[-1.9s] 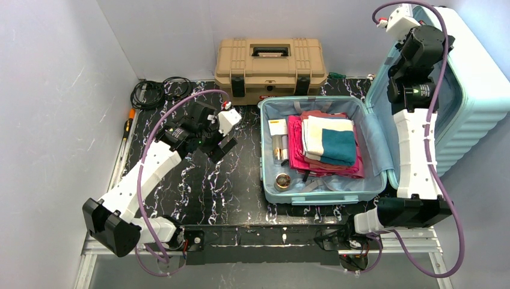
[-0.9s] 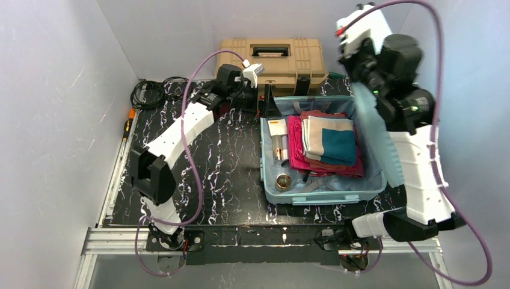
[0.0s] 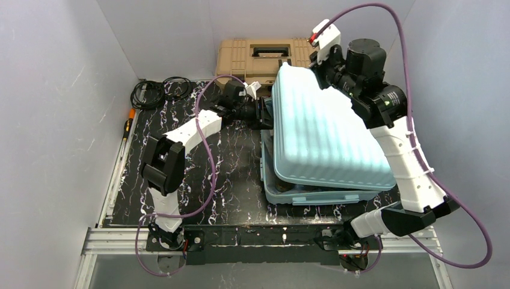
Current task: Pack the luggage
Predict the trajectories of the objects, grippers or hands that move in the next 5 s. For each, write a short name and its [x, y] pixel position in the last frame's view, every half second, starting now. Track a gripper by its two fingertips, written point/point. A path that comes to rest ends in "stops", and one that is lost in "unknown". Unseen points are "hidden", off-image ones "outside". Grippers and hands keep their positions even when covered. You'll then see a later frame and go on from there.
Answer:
left gripper: [271, 107]/[273, 127] [272, 106]/[274, 126] [272, 108]/[273, 128] [272, 108]/[273, 128] [272, 108]/[273, 128] [269, 108]/[270, 128] [264, 107]/[266, 128] [260, 106]/[261, 129] [259, 106]/[260, 129] [257, 98]/[258, 122] [253, 95]/[253, 120]
right gripper: [312, 69]/[316, 64] [379, 73]/[382, 68] [409, 89]/[409, 81] [406, 117]/[403, 100] [402, 130]/[398, 111] [397, 126]/[393, 109] [393, 130]/[388, 113] [388, 134]/[384, 116] [394, 145]/[390, 128] [394, 151]/[387, 134] [386, 146]/[378, 132]

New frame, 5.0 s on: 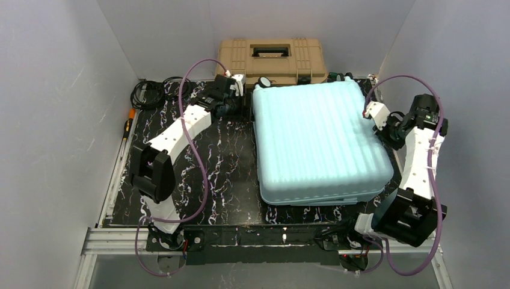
left gripper: [253, 95]/[253, 120] [246, 97]/[245, 122] [248, 98]/[247, 123] [250, 95]/[248, 119] [248, 92]/[246, 114] [240, 104]/[240, 120] [241, 109]/[240, 118] [230, 118]/[229, 126] [240, 120]/[238, 128] [250, 114]/[249, 123] [254, 104]/[253, 112]

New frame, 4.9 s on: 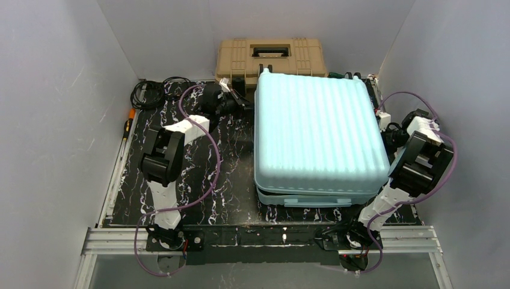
light blue suitcase: [319, 140] [319, 141] [315, 144] [301, 149] [282, 152] [278, 153] [278, 153] [278, 153] [278, 157] [273, 166] [268, 174]
left gripper: [254, 104]/[253, 111] [253, 109]/[253, 117] [245, 103]/[246, 119] [229, 99]/[233, 122] [211, 96]/[215, 122] [205, 133]/[204, 158] [203, 176]/[197, 200] [204, 186]/[195, 210] [204, 170]/[194, 192] [199, 170]/[187, 192] [195, 172]/[181, 194]
right gripper: [386, 153]/[381, 137] [386, 153]/[380, 137] [383, 158]/[377, 141] [372, 167]/[367, 150] [363, 177]/[356, 158] [355, 150]/[352, 131] [349, 118]/[350, 99] [344, 115]/[343, 97] [349, 118]/[347, 100] [351, 119]/[348, 99] [354, 122]/[349, 102]

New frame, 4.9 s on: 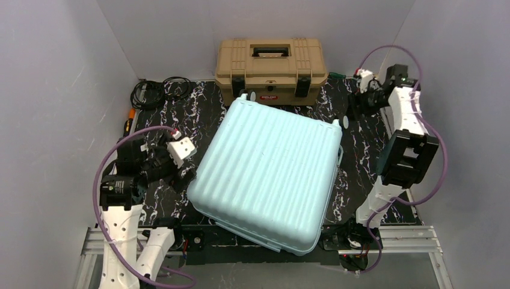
light blue suitcase: [268, 174] [269, 176] [268, 176] [268, 176] [269, 176] [273, 171] [271, 168] [276, 165] [280, 161] [284, 158] [284, 157]
left gripper: [194, 170]/[180, 192] [198, 188]/[186, 211] [199, 192]/[189, 212] [199, 188]/[191, 212] [199, 187]/[191, 212] [200, 178]/[187, 202] [201, 173]/[190, 197] [199, 159]/[190, 186] [204, 145]/[193, 170] [208, 137]/[196, 161] [208, 137]/[195, 163]
right gripper: [353, 120]/[348, 99] [360, 136]/[355, 120] [343, 137]/[336, 121] [342, 139]/[335, 123] [344, 135]/[337, 121] [354, 136]/[349, 120] [355, 144]/[351, 127] [361, 149]/[358, 132] [366, 151]/[364, 134] [379, 154]/[373, 137] [383, 160]/[375, 144]

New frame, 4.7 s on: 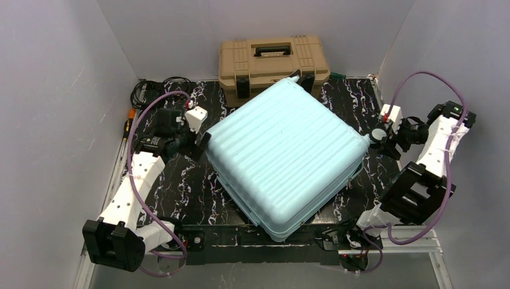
light blue suitcase: [285, 157] [283, 158] [280, 158] [277, 156] [272, 152] [269, 150] [270, 149] [270, 149] [262, 151] [250, 155] [248, 156]
left gripper: [210, 134]/[197, 160] [207, 140]/[193, 165] [203, 146]/[190, 171] [201, 144]/[188, 168] [200, 127]/[190, 150] [200, 114]/[194, 139] [197, 116]/[191, 142] [187, 125]/[182, 152] [185, 144]/[178, 170] [184, 153]/[174, 179] [179, 128]/[171, 155]
right gripper: [388, 156]/[379, 140] [379, 164]/[372, 148] [369, 173]/[365, 157] [359, 182]/[357, 166] [350, 191]/[348, 174] [350, 190]/[347, 173] [351, 170]/[347, 153] [340, 136]/[335, 119] [316, 122]/[310, 107] [296, 112]/[290, 98] [305, 104]/[297, 89]

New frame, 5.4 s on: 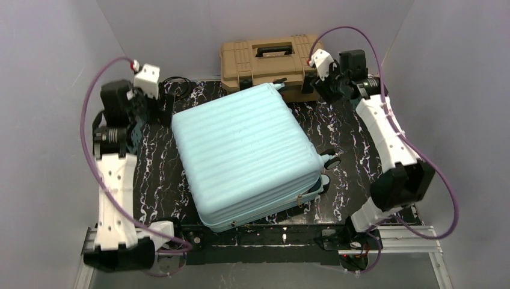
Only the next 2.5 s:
left gripper: [172, 97]/[169, 125] [177, 91]/[175, 117] [181, 86]/[180, 111] [180, 88]/[179, 115] stops
right gripper: [323, 98]/[312, 82] [293, 80]/[287, 67] [269, 65]/[267, 54] [269, 65]/[268, 53] [293, 60]/[291, 50] [316, 55]/[312, 47]

